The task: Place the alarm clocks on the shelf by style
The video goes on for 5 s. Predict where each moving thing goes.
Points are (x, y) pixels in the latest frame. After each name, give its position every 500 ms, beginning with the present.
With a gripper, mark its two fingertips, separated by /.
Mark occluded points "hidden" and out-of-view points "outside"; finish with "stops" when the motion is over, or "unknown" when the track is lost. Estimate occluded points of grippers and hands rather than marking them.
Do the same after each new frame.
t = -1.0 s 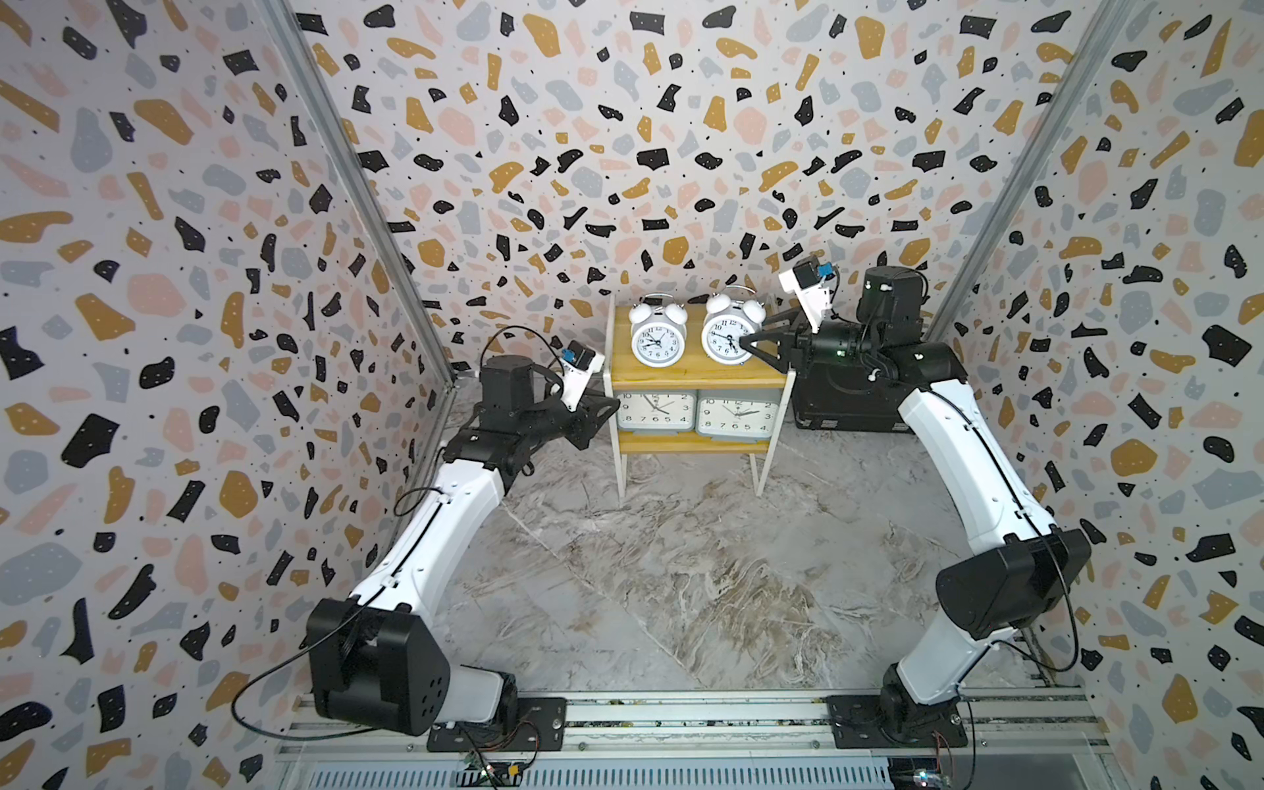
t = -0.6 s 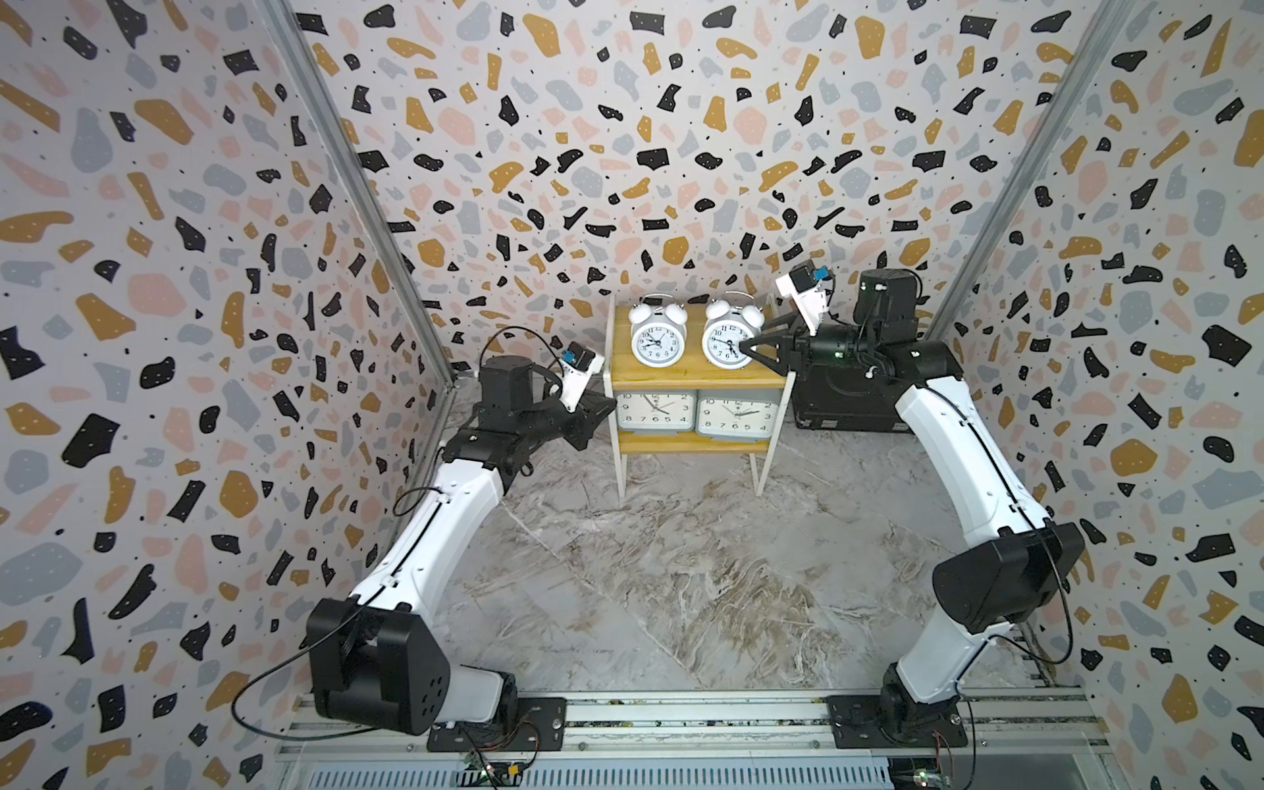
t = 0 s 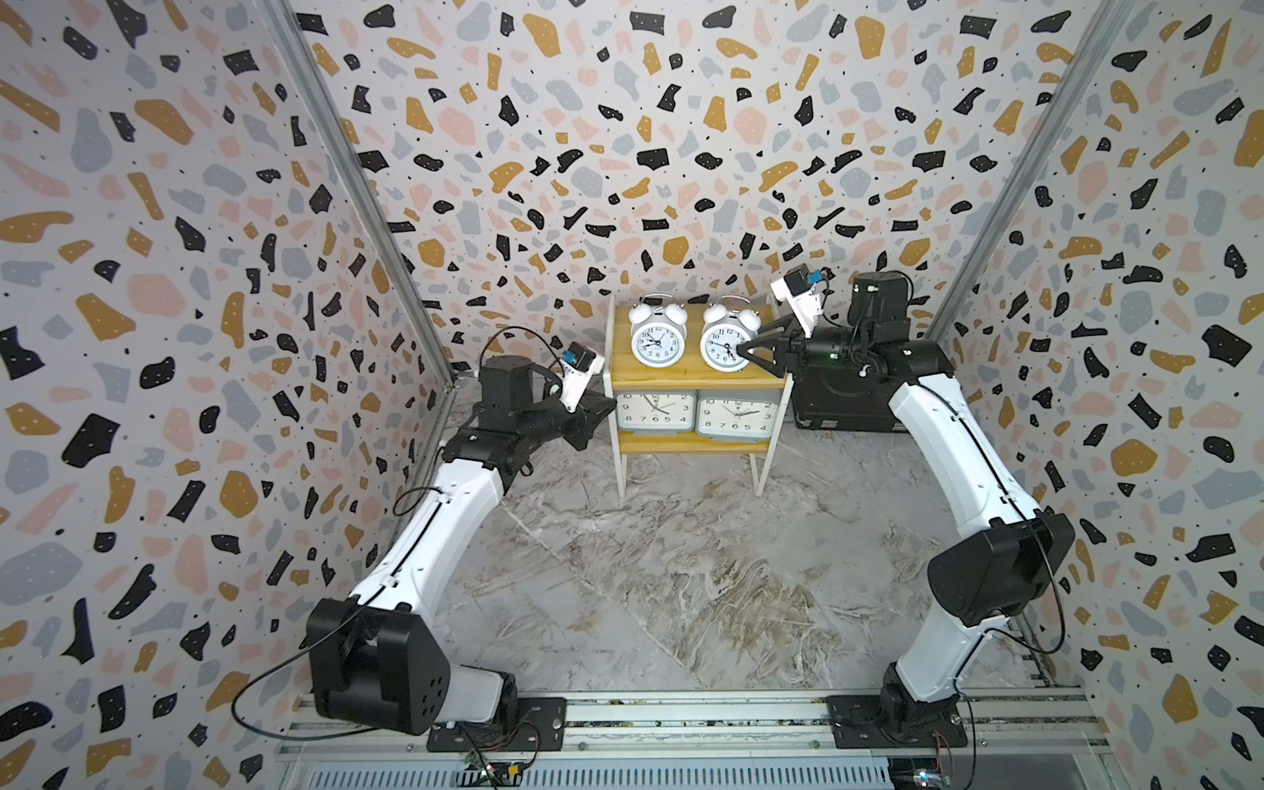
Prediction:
left gripper: (618, 403)/(610, 397) (618, 403)/(610, 397) (618, 403)/(610, 397) (618, 403)/(610, 397) (618, 403)/(610, 397) (618, 403)/(610, 397) (628, 411)/(618, 405) (620, 416)/(610, 411) (601, 427)/(591, 422) (579, 446)/(567, 442) (564, 468)/(554, 466)
right gripper: (735, 350)/(747, 338) (737, 350)/(748, 337) (742, 353)/(757, 331) (746, 355)/(764, 328) (748, 355)/(768, 328) (749, 355)/(770, 328) (756, 355)/(780, 328) (773, 381)/(802, 356) (798, 419)/(830, 401) (821, 452)/(854, 447) (835, 478)/(869, 478)

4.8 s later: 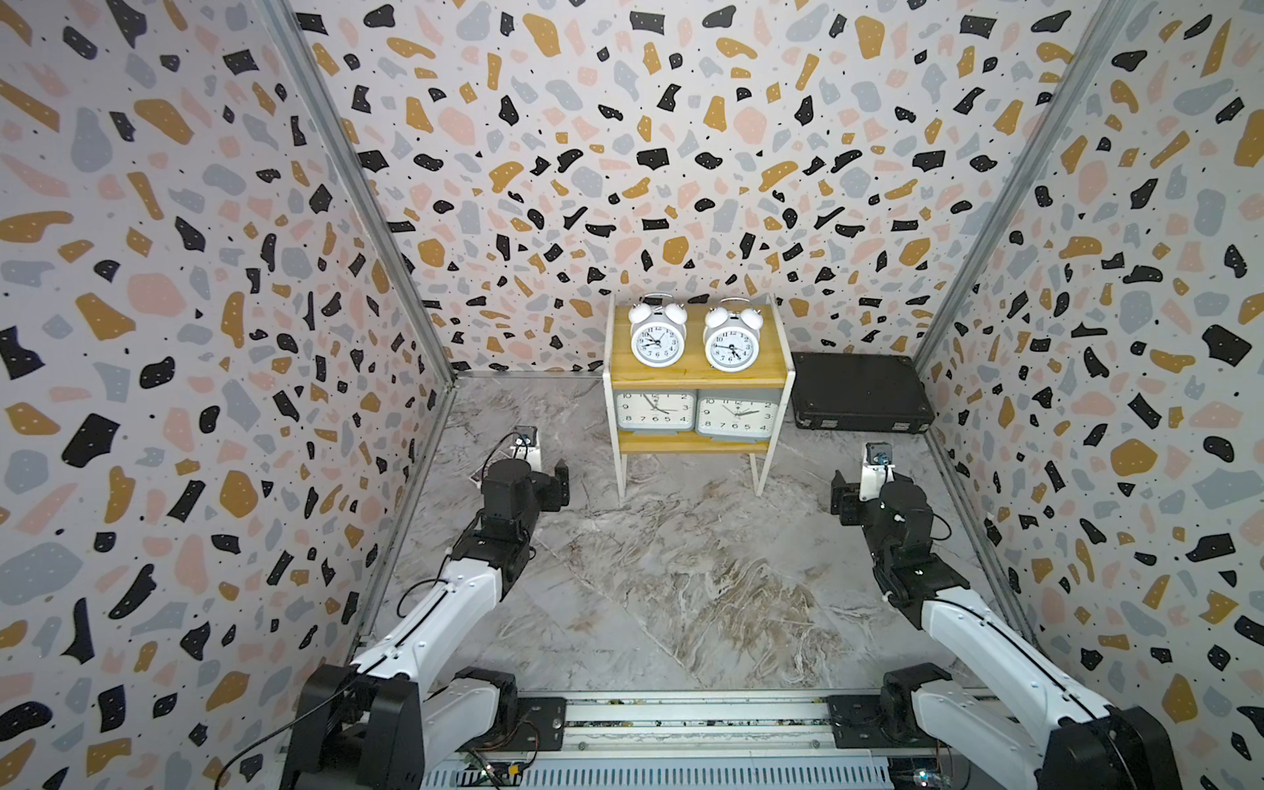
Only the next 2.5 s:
left gripper: (567, 464)/(557, 462) (559, 476)/(547, 474) (549, 480)/(537, 478) (552, 486)/(541, 484) stops

